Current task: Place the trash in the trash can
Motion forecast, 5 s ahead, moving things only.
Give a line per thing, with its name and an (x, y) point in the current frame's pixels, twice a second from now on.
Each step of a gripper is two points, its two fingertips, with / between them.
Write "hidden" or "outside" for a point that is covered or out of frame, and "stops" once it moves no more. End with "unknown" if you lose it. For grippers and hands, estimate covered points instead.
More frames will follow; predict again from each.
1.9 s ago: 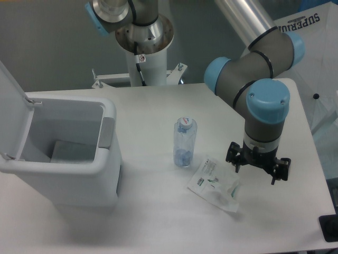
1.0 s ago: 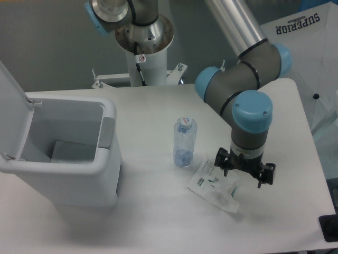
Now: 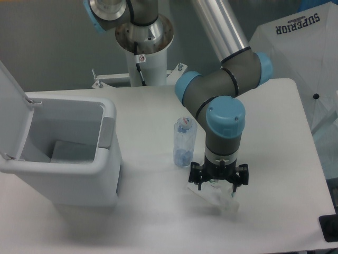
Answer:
white plastic wrapper: (215, 185) (215, 185) (215, 185) (226, 199) (229, 215) (203, 211) (153, 180) (102, 148) (66, 130) (45, 128) (63, 145)
gripper: (232, 188)/(200, 186) (231, 183)/(200, 187) (228, 184)/(205, 190) (217, 189)/(217, 189) (225, 198)/(225, 198) (210, 188)/(210, 188) (160, 159)/(160, 159) (101, 120)/(101, 120) (67, 98)/(67, 98) (46, 95)/(40, 93) (72, 100)/(30, 85)

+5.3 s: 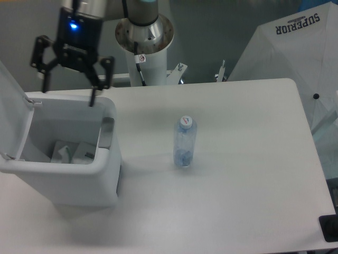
clear plastic bottle: (185, 142) (185, 142) (185, 142) (185, 142) (185, 142) (185, 142) (185, 145) (186, 150) (187, 155) (149, 133) (111, 110)
gripper: (84, 104)/(42, 90) (164, 122)/(124, 118) (187, 133)/(151, 132) (201, 123)/(167, 123) (200, 122)/(168, 121) (195, 125)/(175, 124) (188, 126)/(182, 126) (191, 126)/(188, 126) (192, 126)/(188, 126) (176, 104)/(173, 104) (137, 60)/(133, 59)

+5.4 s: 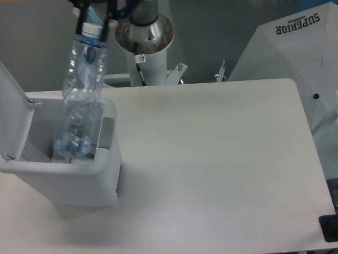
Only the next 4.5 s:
clear plastic bottle: (81, 93) (68, 80) (68, 94) (64, 110) (83, 141) (77, 151) stops
gripper: (92, 38)/(88, 37) (75, 32)/(72, 31) (75, 47)/(72, 45) (72, 73)/(67, 71) (78, 92)/(49, 78) (93, 96)/(52, 78) (160, 132)/(118, 121) (223, 153)/(185, 146) (241, 174)/(209, 162) (255, 171)/(226, 157)

